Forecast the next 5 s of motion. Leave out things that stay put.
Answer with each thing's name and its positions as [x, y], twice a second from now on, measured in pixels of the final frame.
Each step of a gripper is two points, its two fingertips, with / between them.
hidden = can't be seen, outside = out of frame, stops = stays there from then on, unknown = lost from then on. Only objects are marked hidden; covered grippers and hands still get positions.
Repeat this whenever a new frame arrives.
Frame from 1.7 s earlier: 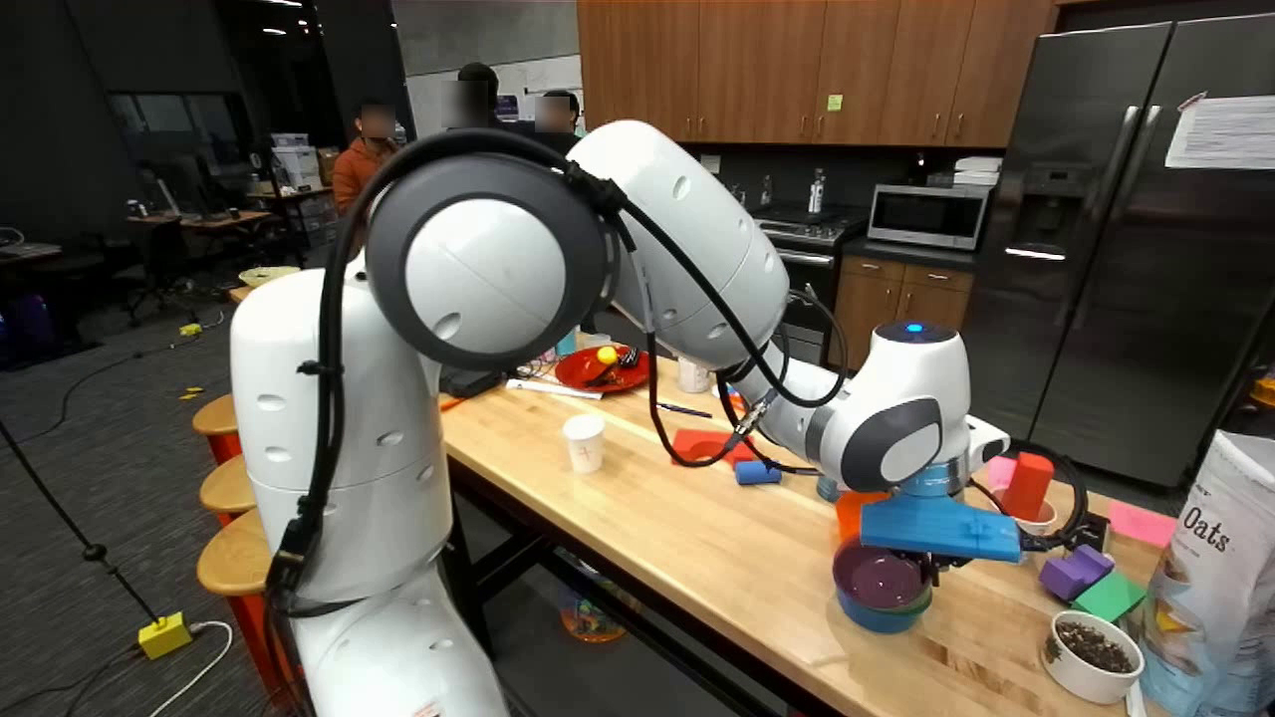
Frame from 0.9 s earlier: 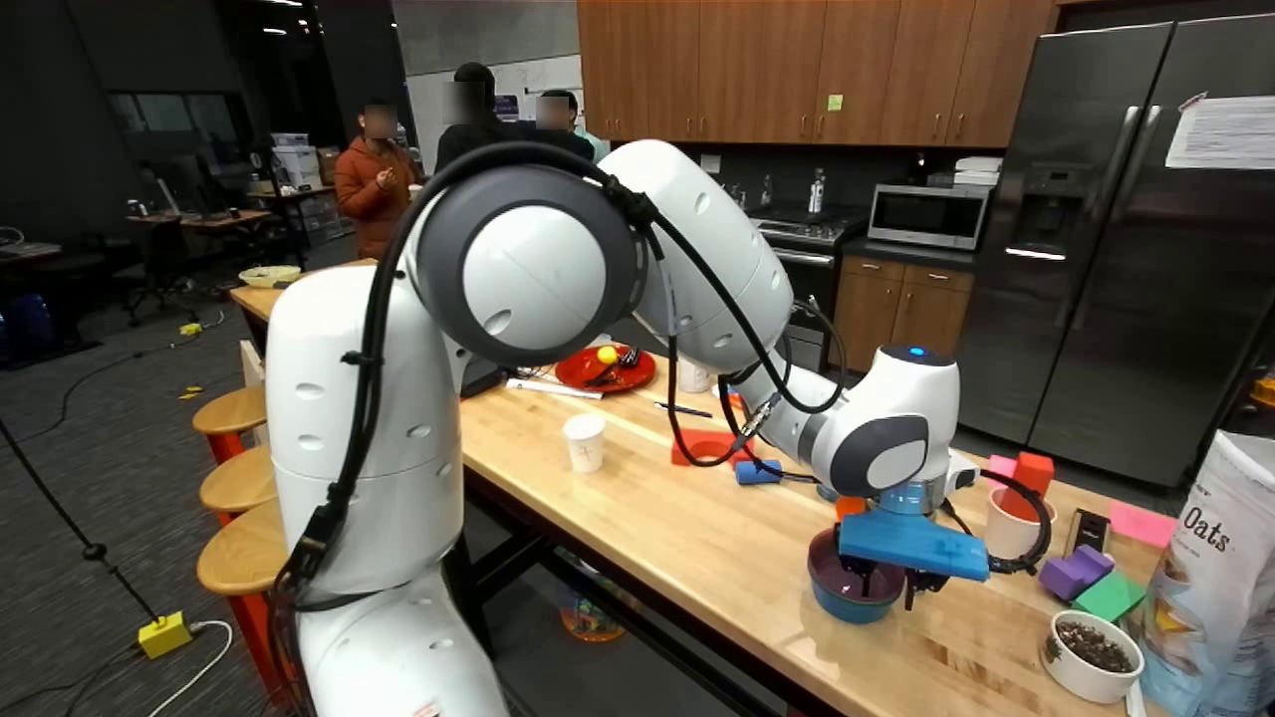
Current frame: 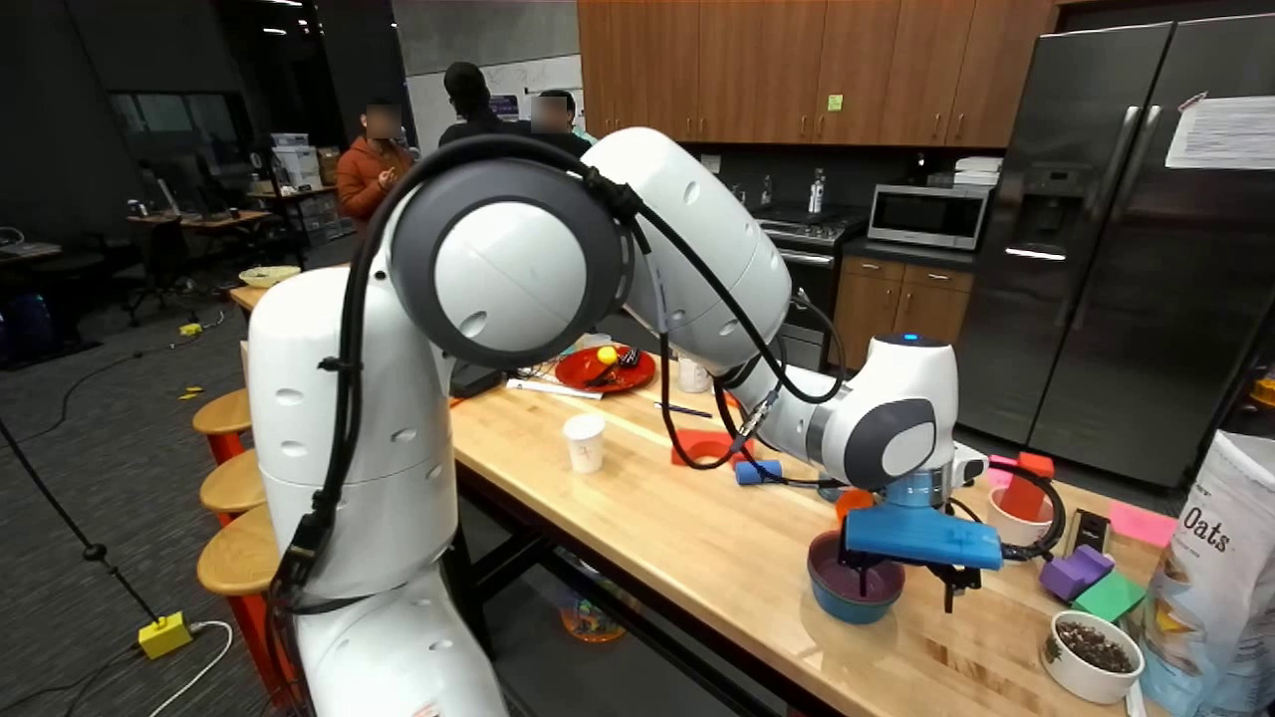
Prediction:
purple bowl: [855, 570] [849, 573] [843, 576] [855, 576] [886, 563] [933, 537] [940, 519] [940, 503] [928, 487] [912, 472] [895, 464]
teal bowl: [855, 584] [849, 587] [843, 590] [857, 592] [889, 578] [941, 551] [948, 531] [947, 512] [933, 495] [917, 478] [899, 470]
gripper: [947, 608]/[869, 593] [922, 609]/[853, 596] [896, 613]/[870, 608] [908, 590]/[901, 589] [939, 569]/[932, 569] [998, 537]/[990, 537] [999, 510]/[992, 511] [995, 487]/[989, 489] [990, 485]/[984, 487] [970, 445]/[964, 448] [937, 448]/[933, 451]

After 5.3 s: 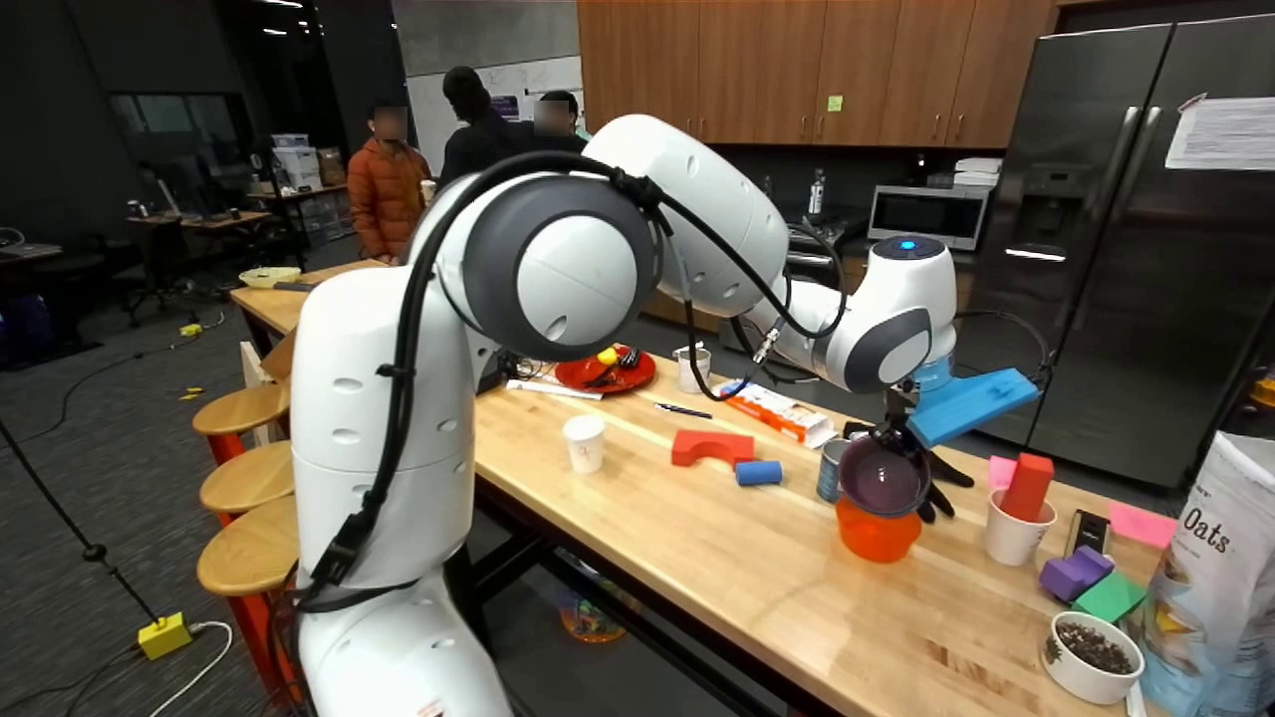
purple bowl: [883, 474] [853, 489] [831, 495] [824, 497] [819, 497] [815, 498] [814, 500] [810, 505] [807, 511] stops
teal bowl: [884, 480] [855, 497] [833, 505] [826, 507] [820, 507] [815, 508] [814, 510] [810, 516] stops
orange bowl: [879, 526] [858, 522] [834, 520] [826, 519] [820, 518] [815, 518] [813, 521] [809, 528] stops
gripper: [922, 461]/[917, 463] [887, 478]/[883, 480] [865, 485]/[861, 486] [847, 482]/[835, 486] [861, 470]/[829, 483] [862, 470]/[825, 485] [846, 485]/[831, 491] [835, 492]/[832, 493] [834, 496]/[829, 499] [865, 493]/[845, 505] [881, 484]/[850, 501]

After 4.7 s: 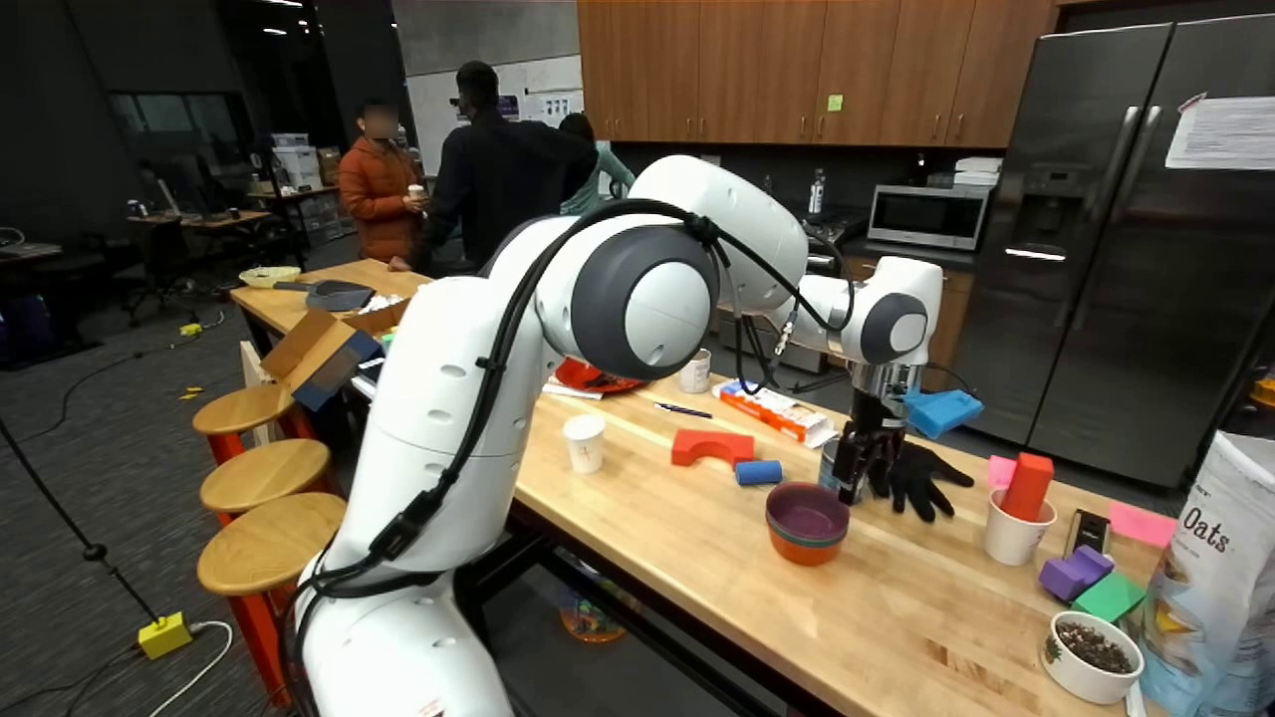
gripper: [875, 488]/[848, 504] [884, 483]/[851, 499] [874, 482]/[843, 498] [864, 486]/[834, 501] [857, 487]/[827, 502] [842, 484]/[814, 497] [837, 484]/[810, 496] [825, 482]/[801, 495] [818, 482]/[799, 495] [883, 459]/[864, 482] [986, 339]/[976, 374]

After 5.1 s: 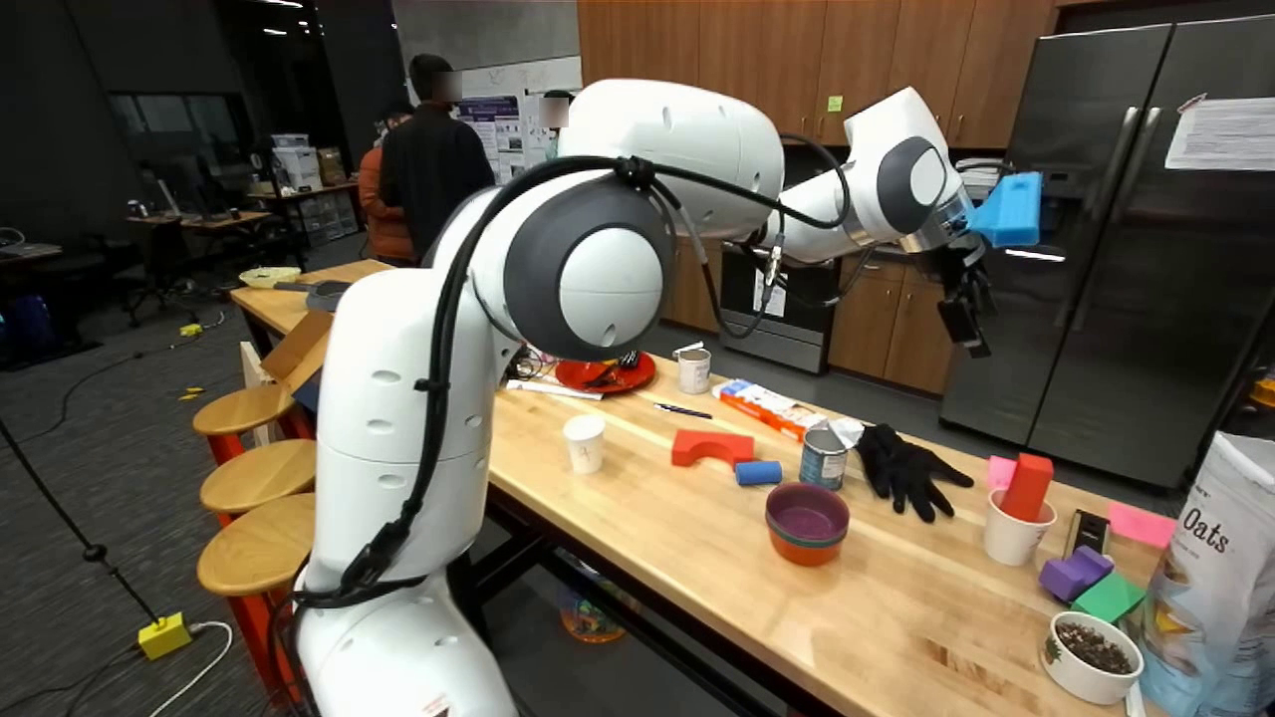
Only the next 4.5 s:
gripper: [993, 314]/[986, 353] [981, 252]/[984, 304] [956, 242]/[958, 306] [895, 301]/[885, 367] [853, 409]/[827, 466] [864, 415]/[835, 472] [833, 281]/[832, 337] [778, 248]/[795, 297] [743, 251]/[777, 295] [720, 236]/[763, 280]

